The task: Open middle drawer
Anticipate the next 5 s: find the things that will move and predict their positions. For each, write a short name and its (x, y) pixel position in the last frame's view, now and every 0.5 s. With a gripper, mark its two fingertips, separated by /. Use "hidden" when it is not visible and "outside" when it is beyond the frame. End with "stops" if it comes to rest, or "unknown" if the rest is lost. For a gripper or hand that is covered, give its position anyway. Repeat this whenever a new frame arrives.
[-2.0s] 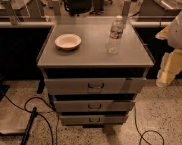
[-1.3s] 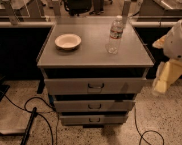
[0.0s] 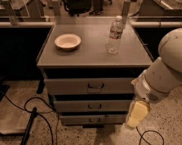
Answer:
robot gripper: (129, 129)/(127, 125) (120, 134)/(118, 130) (111, 137)/(110, 133) (110, 136)/(108, 133) (104, 136)/(102, 133) (102, 134)/(101, 132) (101, 135)/(100, 132) (97, 129)/(96, 126) (96, 127)/(95, 125) (94, 126)/(93, 124) (92, 123)/(91, 121)

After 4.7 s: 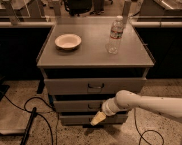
gray drawer with black handle: (94, 105) (94, 105) (94, 105) (94, 105) (94, 105) (94, 107) (94, 108) (95, 110) (95, 111) (95, 113) (95, 115)
robot gripper: (93, 125)/(92, 123) (91, 123)/(90, 121) (91, 121)/(90, 119) (90, 120)/(90, 118) (90, 119)/(89, 117) (90, 121)/(89, 119) (90, 122)/(89, 120) (92, 126)/(91, 123) (93, 127)/(92, 125) (95, 133)/(94, 130) (98, 138)/(96, 135)

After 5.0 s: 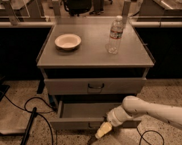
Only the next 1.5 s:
gray drawer with black handle: (95, 115) (95, 117) (95, 118) (95, 120)
robot gripper: (98, 138)/(96, 135) (101, 141)/(99, 139) (104, 143)/(103, 143) (106, 144)/(105, 144)

